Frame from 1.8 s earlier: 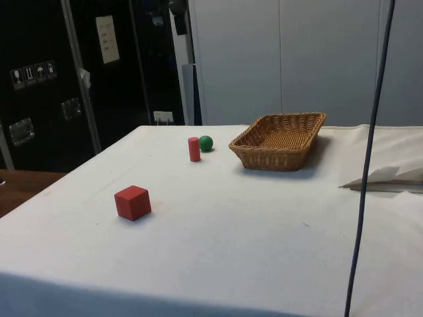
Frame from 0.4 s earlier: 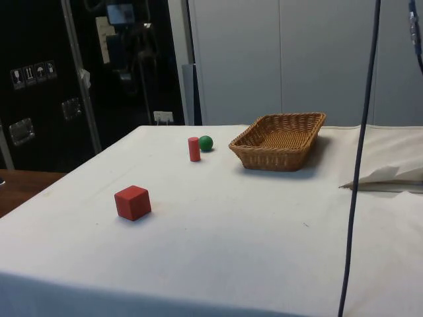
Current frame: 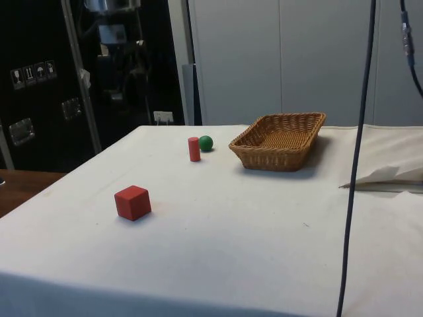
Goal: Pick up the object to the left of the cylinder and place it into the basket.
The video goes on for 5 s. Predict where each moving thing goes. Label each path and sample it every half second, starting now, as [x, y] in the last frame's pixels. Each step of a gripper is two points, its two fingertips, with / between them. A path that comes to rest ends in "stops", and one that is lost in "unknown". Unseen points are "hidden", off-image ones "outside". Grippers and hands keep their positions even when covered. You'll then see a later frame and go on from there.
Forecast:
red cube: [133, 203] [133, 203] [133, 203] [133, 203] [133, 203] [133, 203] [133, 203] [133, 203] [132, 201] [143, 183] [154, 165]
black two-finger gripper: [122, 115]/[143, 99] [114, 135]/[138, 118] [115, 149]/[138, 131] [114, 163]/[139, 145] [114, 177]/[140, 158] [110, 194]/[139, 174] [114, 207]/[144, 185] [122, 210]/[141, 192] [121, 208]/[139, 190] [133, 190]/[150, 173] [145, 172]/[161, 156]

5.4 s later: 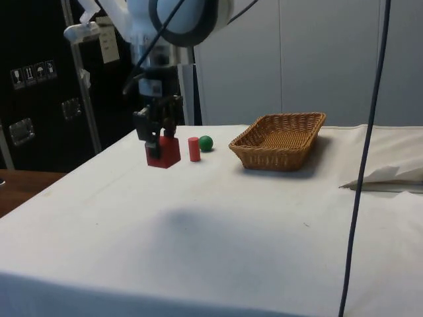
red cube: [163, 151] [179, 141] [194, 132] [210, 124] [225, 118] [239, 117] [251, 116] [262, 115] [272, 115] [279, 115] [281, 117]
black two-finger gripper: [155, 157]/[170, 142] [172, 146]/[185, 132] [189, 137]/[200, 124] [205, 128]/[214, 116] [222, 122]/[229, 110] [236, 121]/[242, 110] [249, 121]/[253, 109] [260, 119]/[264, 108] [270, 120]/[273, 108] [277, 121]/[280, 109] [280, 122]/[283, 110]

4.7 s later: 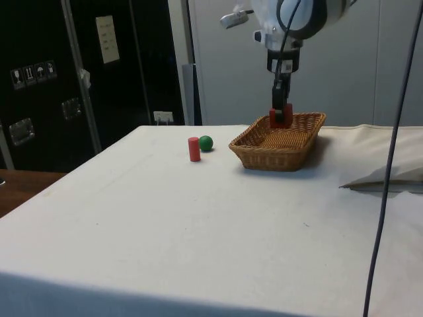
red cube: [281, 116] [282, 118] [280, 119] [281, 120] [279, 123] [278, 126] [280, 128] [281, 133] stops
black two-finger gripper: [280, 122]/[283, 110] [280, 123]/[284, 111] [278, 124]/[282, 112] [279, 125]/[282, 113] [277, 129]/[280, 117] [276, 131]/[280, 119] [278, 132]/[282, 120] [278, 133]/[283, 120] [274, 130]/[280, 117] [260, 119]/[266, 109] [245, 110]/[251, 101]

